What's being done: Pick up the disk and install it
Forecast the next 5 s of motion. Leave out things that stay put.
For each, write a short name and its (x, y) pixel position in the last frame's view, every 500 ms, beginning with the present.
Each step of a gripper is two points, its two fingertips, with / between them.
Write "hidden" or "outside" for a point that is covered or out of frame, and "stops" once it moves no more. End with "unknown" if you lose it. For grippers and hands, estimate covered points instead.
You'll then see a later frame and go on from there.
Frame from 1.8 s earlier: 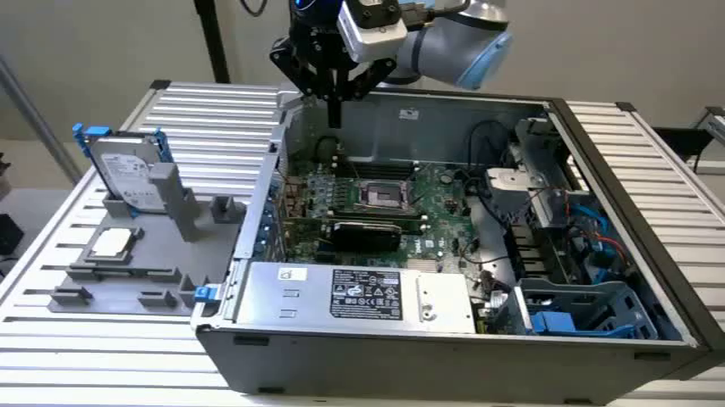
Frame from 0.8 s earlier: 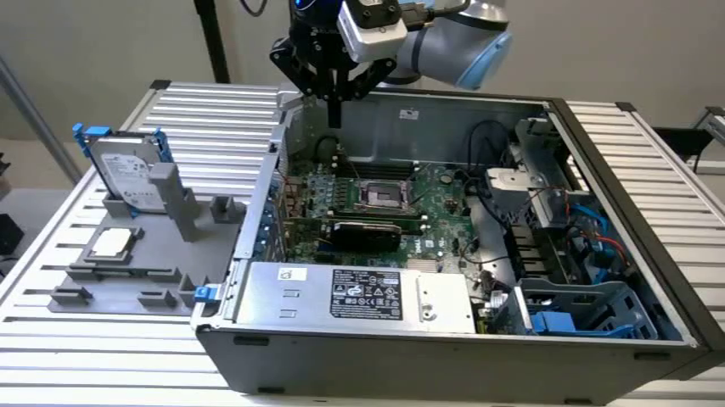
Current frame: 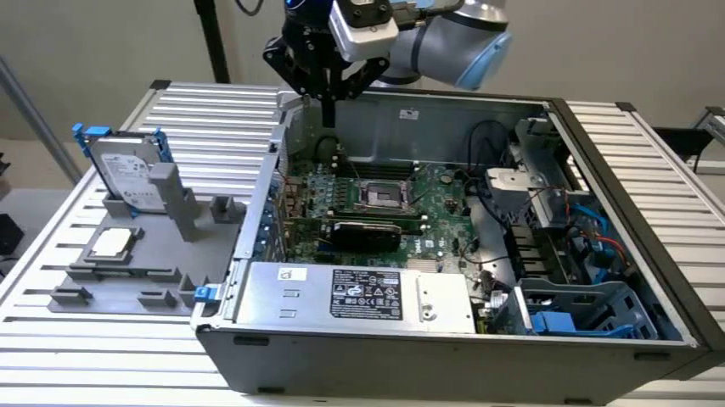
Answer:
gripper: (332, 124)/(331, 124) (313, 124)/(312, 124) (293, 123)/(293, 123) (274, 122)/(273, 122) (255, 122)/(254, 122) (235, 121)/(235, 121) (216, 119)/(215, 119) (197, 117)/(197, 117) (179, 114)/(178, 114) (161, 111)/(161, 111) (144, 109)/(143, 109)

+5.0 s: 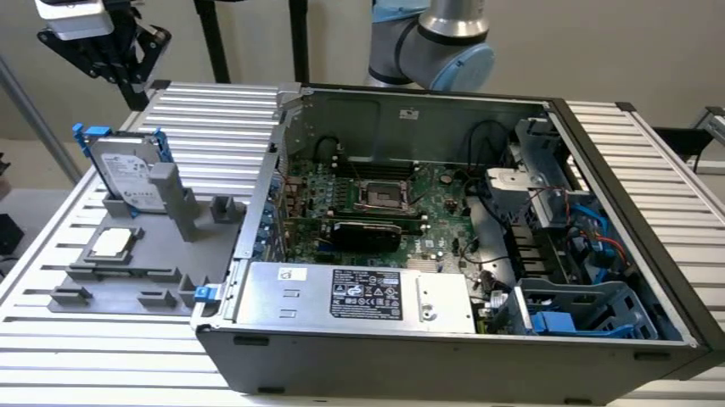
gripper: (144, 109)/(143, 109) (126, 106)/(125, 106) (109, 105)/(108, 105) (91, 105)/(91, 105) (76, 103)/(76, 103) (76, 99)/(76, 99) (79, 94)/(79, 94) stops

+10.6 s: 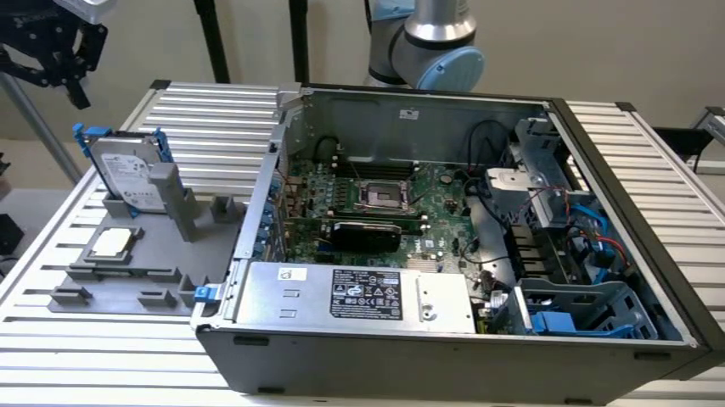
gripper: (83, 106)/(83, 106) (84, 107)/(84, 107) (85, 108)/(84, 108) (84, 109)/(84, 109) (84, 110)/(84, 110) (85, 112)/(84, 112) (85, 114)/(85, 114) (86, 114)/(86, 115) (92, 115)/(91, 115) stops

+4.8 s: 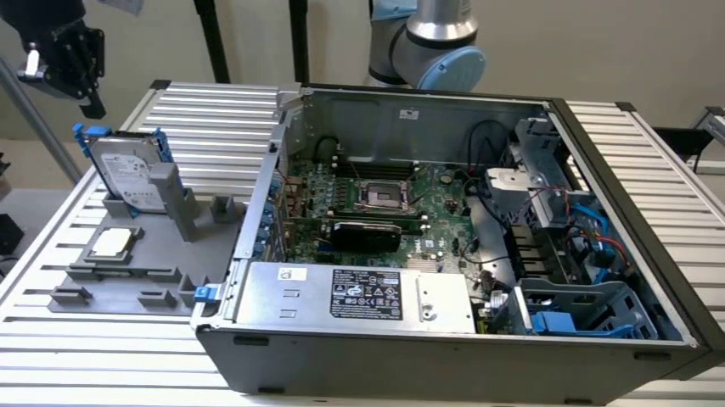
gripper: (97, 117)/(97, 117) (95, 116)/(92, 120) (100, 112)/(89, 126) (105, 114)/(89, 134) (108, 120)/(93, 139) (111, 125)/(96, 145) (112, 130)/(98, 150) (114, 135)/(99, 155) (116, 141)/(102, 161) stops

